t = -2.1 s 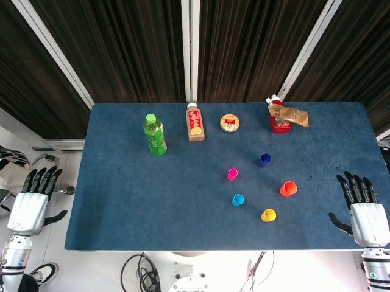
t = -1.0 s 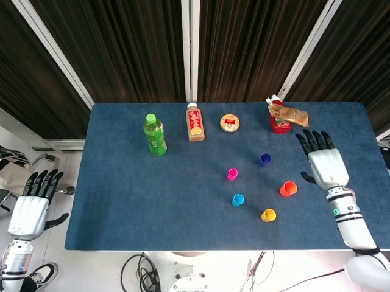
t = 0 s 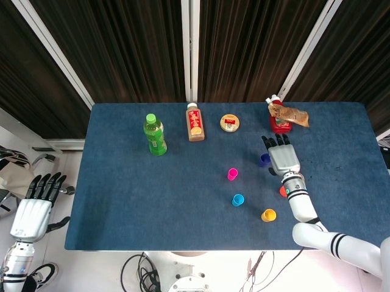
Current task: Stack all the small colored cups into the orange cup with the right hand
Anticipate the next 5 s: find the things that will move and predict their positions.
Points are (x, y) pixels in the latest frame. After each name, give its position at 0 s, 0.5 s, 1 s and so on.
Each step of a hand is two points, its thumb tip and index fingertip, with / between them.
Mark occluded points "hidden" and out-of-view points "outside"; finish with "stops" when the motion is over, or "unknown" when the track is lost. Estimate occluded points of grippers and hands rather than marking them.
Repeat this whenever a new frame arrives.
dark blue cup: (264, 160) (264, 160) (266, 159) (274, 160) (292, 170) (301, 182) (294, 185) (289, 189) hidden (289, 189) (289, 189)
right robot hand: (269, 169)/(263, 136) (266, 166)/(260, 147) (266, 165)/(262, 150) (274, 166)/(271, 152) (292, 176)/(291, 162) (301, 188)/(299, 175) (296, 191)/(292, 171) (291, 199)/(283, 165) (283, 218)/(270, 184) (279, 224)/(265, 195) (271, 223)/(262, 204)

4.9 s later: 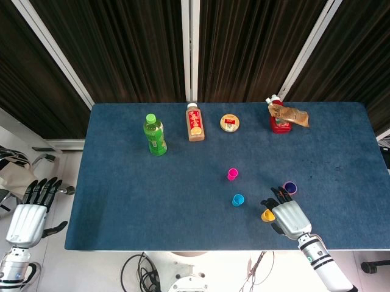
yellow cup: (269, 215) (268, 215) (274, 205) (289, 187) (293, 184) (290, 187) (290, 188) (289, 188) (289, 188) (289, 188) hidden
light blue cup: (238, 200) (238, 200) (238, 200) (238, 200) (238, 200) (238, 200) (238, 200) (238, 200) (238, 200) (238, 199) (257, 186)
left robot hand: (67, 222)/(62, 180) (66, 222)/(61, 181) (66, 222)/(61, 180) (68, 222)/(63, 180) (68, 222)/(63, 180) (67, 222)/(62, 180) (66, 222)/(61, 180) (64, 221)/(57, 180) (61, 222)/(53, 181) stops
right robot hand: (272, 223)/(261, 203) (269, 221)/(263, 207) (275, 212)/(271, 199) (289, 194)/(286, 180) (293, 191)/(290, 176) (287, 196)/(281, 174) (265, 204)/(252, 178) (248, 207)/(235, 186) (241, 207)/(232, 193) (240, 205)/(233, 193) (258, 192)/(253, 179)

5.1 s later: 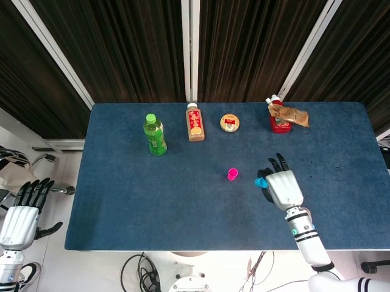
light blue cup: (261, 182) (284, 181) (292, 184) (291, 186) (290, 188) (290, 188) (290, 188) (290, 188) (290, 188) (290, 188) hidden
pink cup: (232, 174) (232, 174) (232, 174) (232, 174) (232, 174) (232, 174) (232, 174) (232, 174) (233, 174) (243, 170) (279, 170)
right robot hand: (263, 189)/(258, 176) (283, 188)/(282, 175) (292, 190)/(291, 177) (291, 192)/(289, 179) (291, 195)/(286, 161) (252, 186)/(241, 158) (237, 181)/(229, 159) (235, 180)/(229, 165) (235, 179)/(229, 167) (244, 176)/(240, 163) (280, 176)/(278, 162)

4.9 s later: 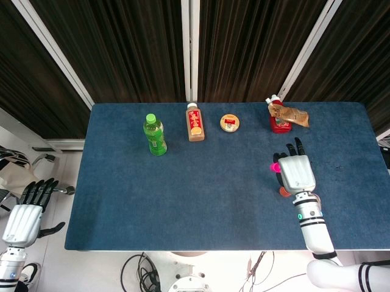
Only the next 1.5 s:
pink cup: (276, 167) (290, 179) (293, 184) (291, 187)
right robot hand: (277, 173)/(275, 160) (291, 185)/(289, 172) (294, 191)/(292, 177) (293, 194)/(287, 167)

